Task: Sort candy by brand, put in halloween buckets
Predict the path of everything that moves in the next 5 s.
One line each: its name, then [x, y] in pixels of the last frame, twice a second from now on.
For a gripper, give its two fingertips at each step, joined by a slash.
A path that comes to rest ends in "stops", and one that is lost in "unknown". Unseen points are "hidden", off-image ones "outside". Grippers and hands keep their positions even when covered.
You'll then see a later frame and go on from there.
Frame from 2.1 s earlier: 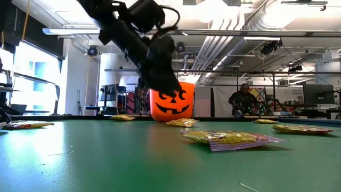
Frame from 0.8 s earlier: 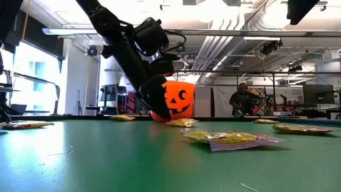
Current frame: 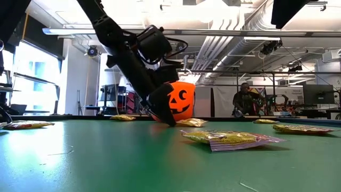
yellow candy packet: [191, 123] [195, 123] [195, 123] [195, 123] [195, 123] [200, 122] [199, 122] [199, 122] [201, 122] [207, 95] [213, 54]
robot's left gripper: [172, 124]/[174, 125] [175, 119]/[175, 119] [173, 119]/[174, 120] [177, 116]/[180, 117] [177, 120]/[183, 116] [184, 125]/[192, 119] [183, 114]/[191, 111] [180, 125]/[190, 122] [186, 132]/[189, 131] [195, 99]/[195, 99] [197, 47]/[197, 47]
robot's right gripper: [275, 27]/[280, 30] [272, 28]/[277, 32] [271, 28]/[275, 31] [266, 27]/[271, 31] [258, 25]/[263, 28] [252, 28]/[258, 31] [251, 28]/[257, 31] [250, 27]/[255, 30] [249, 27]/[254, 30] [247, 22]/[251, 26] [239, 30]/[237, 30]

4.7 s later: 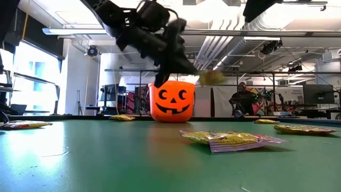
yellow candy packet: [211, 78] [214, 37] [220, 16] [221, 15] hidden hidden hidden hidden hidden hidden hidden
robot's left gripper: [197, 76]/[197, 76] [199, 34]/[199, 34] [204, 10]/[204, 10] [205, 7]/[205, 7] outside outside outside outside outside outside [195, 18]/[195, 8]
robot's right gripper: [246, 18]/[248, 24] [226, 29]/[225, 25] [211, 18]/[214, 14] [208, 15]/[208, 15] [220, 4]/[220, 4] outside outside outside outside outside outside

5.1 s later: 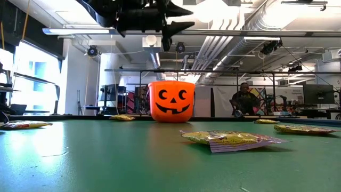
yellow candy packet: [265, 122] [265, 122] [265, 122] [267, 118] [265, 115] [248, 96] [260, 32] hidden hidden hidden hidden
robot's left gripper: [194, 22]/[194, 13] [191, 31]/[191, 29] [188, 35]/[188, 33] [186, 39]/[186, 38] stops
robot's right gripper: outside/[315, 1] [267, 72]/[280, 75] [262, 102]/[282, 104] [258, 123]/[277, 124] [262, 124]/[269, 124] [250, 101]/[251, 101] [265, 36]/[265, 36] outside outside outside outside

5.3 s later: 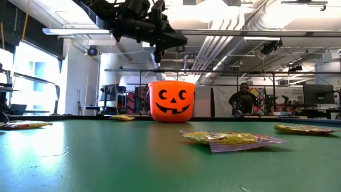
yellow and red candy packet: [304, 129] [304, 129] [304, 129] [304, 129] [304, 129] [304, 129] [307, 125] [309, 93] [316, 3] hidden hidden
robot's left gripper: [187, 42]/[187, 40] [187, 42]/[187, 41] [188, 40]/[188, 39] [186, 39]/[186, 37] [185, 39]/[185, 38] [184, 41]/[185, 40] [184, 42]/[184, 41] [184, 43]/[184, 42] [184, 43]/[184, 42] [184, 43]/[184, 42] [162, 44]/[162, 43]
robot's right gripper: outside outside [285, 33]/[280, 42] [279, 83]/[276, 87] [252, 102]/[254, 104] [269, 121]/[270, 121] [286, 139]/[287, 137] [276, 102]/[276, 102] outside outside outside

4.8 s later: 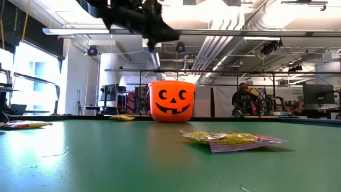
yellow candy packet: [122, 118] [122, 118] [122, 118] [122, 117] [123, 117] [123, 113] [125, 87] [137, 47] [154, 12] hidden hidden
robot's left gripper: [180, 38]/[180, 37] [129, 62]/[129, 62] [117, 89]/[119, 89] [107, 109]/[114, 112] [110, 117]/[118, 119] [115, 119]/[115, 119] [118, 96]/[118, 96] [127, 55]/[127, 55] [157, 10]/[157, 10] outside outside
robot's right gripper: outside outside outside outside outside/[323, 2] outside/[319, 2] outside/[319, 2] outside outside outside outside

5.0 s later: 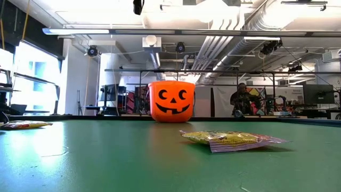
robot's left gripper: outside outside outside [173, 4]/outside [173, 8]/[174, 3] [172, 9]/[174, 4] [172, 11]/[173, 5] [172, 7]/[173, 1] [172, 7]/[173, 1] [171, 11]/[172, 5] [158, 36]/[160, 33]
robot's right gripper: outside outside outside outside outside outside outside outside outside outside [254, 20]/[241, 45]

